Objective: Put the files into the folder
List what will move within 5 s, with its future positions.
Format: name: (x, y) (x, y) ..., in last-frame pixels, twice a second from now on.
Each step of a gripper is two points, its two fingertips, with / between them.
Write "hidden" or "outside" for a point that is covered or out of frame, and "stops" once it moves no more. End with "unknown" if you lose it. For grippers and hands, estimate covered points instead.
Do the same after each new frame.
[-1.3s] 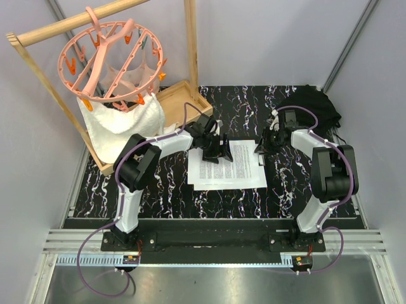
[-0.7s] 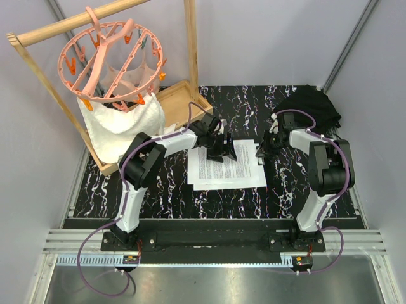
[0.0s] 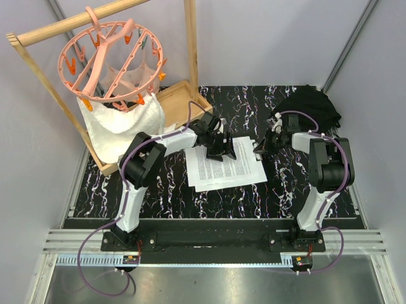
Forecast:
printed white paper sheets: (225, 164) (221, 162) (219, 161) (218, 160) (217, 160) (216, 161) (216, 161) (216, 161) (216, 161) stops
black clipboard folder: (226, 161) (222, 159) (219, 158) stops
robot's left gripper: (223, 160)/(236, 158) (221, 159)/(234, 156) (220, 158)/(233, 156) (221, 158)/(234, 155) (225, 158)/(239, 157) (223, 151)/(238, 151) (179, 155)/(198, 153) (172, 165)/(190, 159) (179, 163)/(195, 157) (180, 164)/(194, 157) (183, 162)/(197, 156)
robot's right gripper: (255, 152)/(255, 152) (251, 152)/(251, 152) (249, 146)/(249, 146) (249, 144)/(249, 144) (249, 149)/(249, 149) (249, 149)/(249, 149) (249, 149)/(249, 149) (249, 149)/(249, 149) (249, 147)/(249, 147) stops

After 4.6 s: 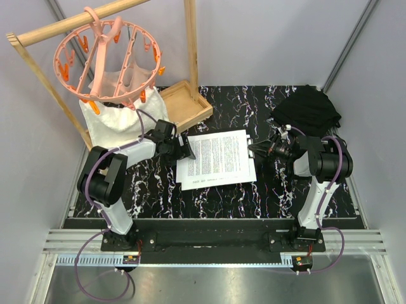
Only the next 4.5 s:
printed white paper sheets: (216, 160) (217, 157) (218, 156) (220, 157) (221, 156) (222, 157) (223, 160) (223, 161) (220, 166) (219, 168)
black clipboard folder: (218, 156) (218, 155) (218, 155) (219, 155) (219, 155) (219, 157) (219, 160) (219, 164) stops
robot's left gripper: (180, 164)/(194, 157) (183, 162)/(198, 157) (185, 161)/(199, 157) (185, 164)/(201, 159) (190, 162)/(206, 156) (189, 163)/(206, 158) (192, 162)/(208, 157) (194, 161)/(211, 156) (187, 163)/(205, 159) (184, 151)/(202, 153)
robot's right gripper: (249, 146)/(249, 146) (250, 143)/(250, 143) (251, 141)/(251, 141) (250, 141)/(250, 141) (250, 142)/(250, 142) (249, 146)/(249, 146) (249, 151)/(249, 151) (251, 154)/(251, 154) (255, 150)/(260, 154) (262, 135)/(281, 140)

